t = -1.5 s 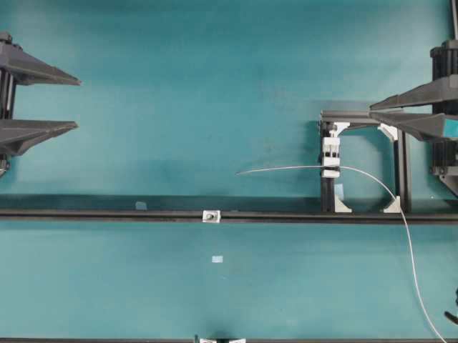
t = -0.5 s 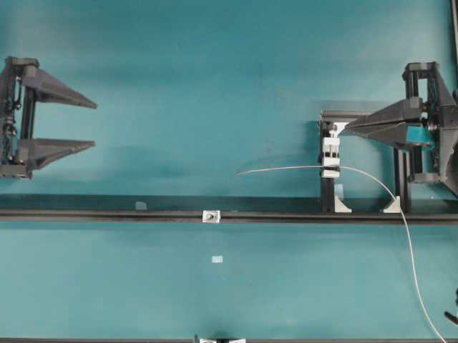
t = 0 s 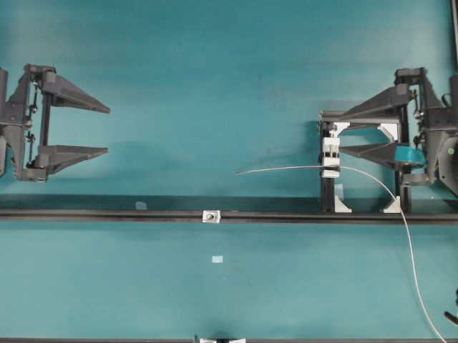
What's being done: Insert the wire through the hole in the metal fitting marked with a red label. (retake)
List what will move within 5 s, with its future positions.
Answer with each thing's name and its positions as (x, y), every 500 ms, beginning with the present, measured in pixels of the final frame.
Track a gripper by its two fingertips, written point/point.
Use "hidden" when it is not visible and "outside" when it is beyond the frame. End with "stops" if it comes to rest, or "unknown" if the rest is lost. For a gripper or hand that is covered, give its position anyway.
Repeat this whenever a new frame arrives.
robot's left gripper: (116, 117)/(114, 152) (128, 124)/(127, 158) (144, 130)/(143, 162) (149, 132)/(148, 163) (151, 134)/(151, 164) (153, 133)/(152, 164) (153, 134)/(152, 164) (153, 134)/(152, 164) (153, 134)/(152, 164) (153, 134)/(152, 164) (154, 130)/(154, 161)
robot's right gripper: (355, 151)/(354, 117) (338, 158)/(338, 126) (317, 167)/(318, 136) (298, 171)/(300, 142) (288, 173)/(290, 145) (280, 174)/(282, 146) (275, 174)/(277, 146) (270, 173)/(272, 146) (271, 161)/(271, 157) (271, 158)/(271, 157) (269, 151)/(269, 150)

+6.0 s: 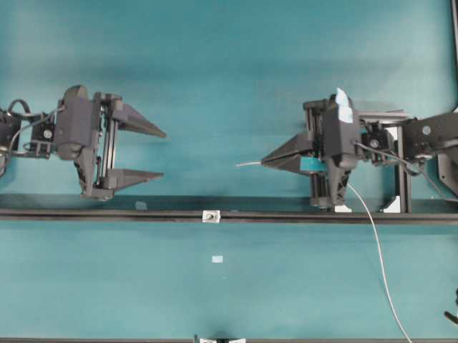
thin white wire: (362, 202) (354, 218) (350, 228) (345, 234) (344, 235) (343, 235) (342, 234) (341, 235) (339, 236) (331, 242) (324, 246)
robot's left gripper: (170, 144)/(168, 176) (180, 166)/(176, 198) (197, 192)/(191, 223) (199, 197)/(193, 228) stops
robot's right gripper: (276, 165)/(276, 164) (276, 195)/(276, 194) (271, 215)/(271, 214) (265, 220)/(265, 219) (265, 221)/(265, 220) (264, 221)/(264, 220) (263, 222)/(263, 221) (261, 223)/(261, 221) (257, 222)/(257, 221) (245, 220)/(245, 219) (239, 219)/(239, 218)

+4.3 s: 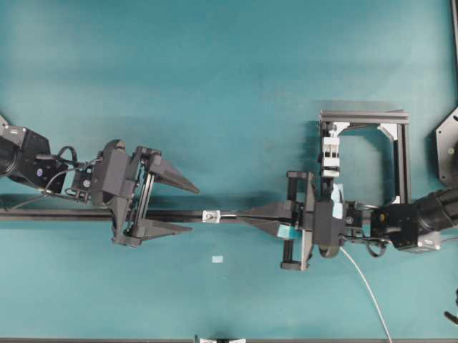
thin white wire: (333, 240) (326, 245) (320, 247) (318, 247) (318, 247) (318, 247) (318, 247) (318, 248) (317, 249) (297, 248) (274, 247)
robot's left gripper: (202, 199)/(196, 230) (202, 199)/(196, 230) (202, 199)/(196, 230) (203, 199)/(196, 230) (209, 204)/(205, 233) (208, 219)/(208, 219) (208, 219)/(208, 219) (206, 221)/(206, 221) (206, 221)/(206, 221) (188, 223)/(188, 223) (146, 208)/(146, 208)
robot's right gripper: (250, 219)/(251, 218) (242, 219)/(242, 218) (236, 219)/(236, 218) (234, 219)/(234, 218) (234, 219)/(234, 218) (233, 219)/(233, 218) (234, 219)/(234, 218) (235, 229)/(237, 211) (236, 241)/(240, 199) stops

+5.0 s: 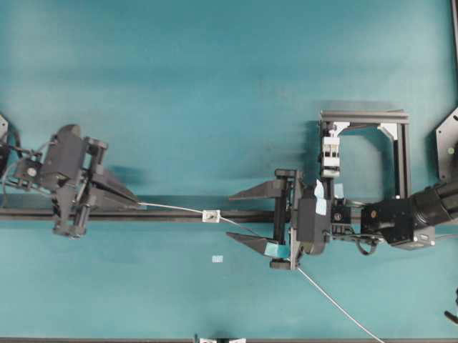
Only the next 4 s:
thin white wire: (273, 247) (267, 243) (267, 243) (263, 242) (264, 243) (266, 246) stops
robot's left gripper: (145, 208)/(145, 208) (125, 201)/(124, 201) (120, 201)/(120, 202) (120, 197)/(118, 209) (125, 180)/(113, 226) (129, 165)/(121, 212) (128, 146)/(122, 195) (128, 135)/(125, 183) (129, 129)/(126, 178)
robot's right gripper: (238, 241)/(241, 199) (238, 240)/(242, 198) (239, 240)/(242, 198) (238, 240)/(242, 198) (239, 239)/(243, 198) (248, 235)/(252, 193) (257, 215)/(263, 173) (262, 197)/(269, 155) (262, 194)/(269, 153)

